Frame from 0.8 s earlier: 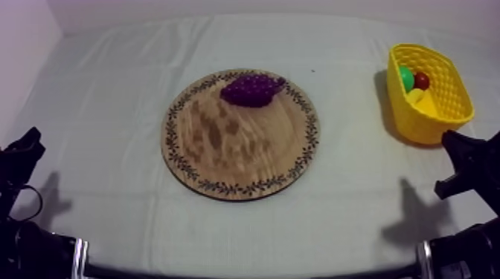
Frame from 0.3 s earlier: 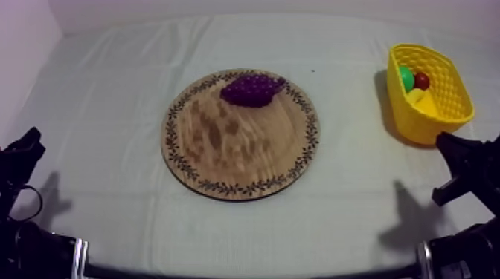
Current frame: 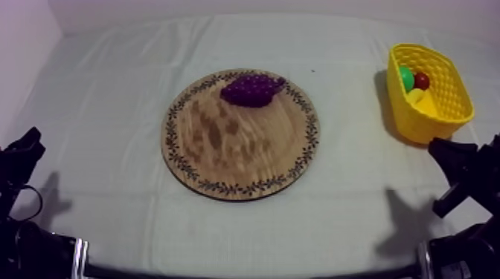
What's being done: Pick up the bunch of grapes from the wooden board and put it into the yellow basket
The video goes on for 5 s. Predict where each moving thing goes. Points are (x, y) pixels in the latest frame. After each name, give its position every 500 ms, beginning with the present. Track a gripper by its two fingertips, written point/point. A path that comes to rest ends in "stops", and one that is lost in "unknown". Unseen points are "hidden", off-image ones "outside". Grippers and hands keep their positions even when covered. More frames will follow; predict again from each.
purple grape bunch: (252, 90) (252, 90) (252, 90) (252, 90) (252, 90) (252, 90) (252, 90) (252, 90) (252, 88) (252, 83) (252, 79)
robot's right gripper: (435, 144)/(435, 144) (436, 95)/(436, 95) (402, 17)/(402, 17) outside outside (283, 22)/outside (272, 49)/(284, 4) (260, 78)/(269, 38) (256, 99)/(264, 60) (255, 109)/(262, 73) (252, 95)/(259, 70)

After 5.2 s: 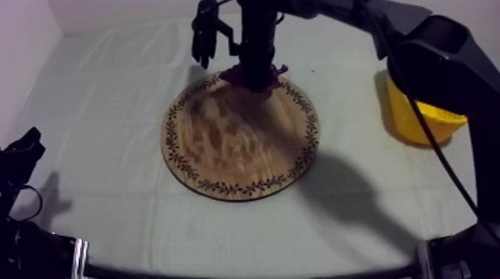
purple grape bunch: (252, 77) (252, 24) (268, 9) (350, 9) (425, 25) (441, 53) (433, 101) (434, 110) stops
robot's right gripper: (253, 87)/(261, 61) (257, 39)/(266, 9) (267, 21)/outside (340, 12)/outside (418, 28)/(443, 18) (439, 65)/(463, 58) (423, 76)/(456, 67) (436, 71)/(462, 62) (452, 92)/(461, 88) (458, 112)/(458, 112) (451, 143)/(451, 143)

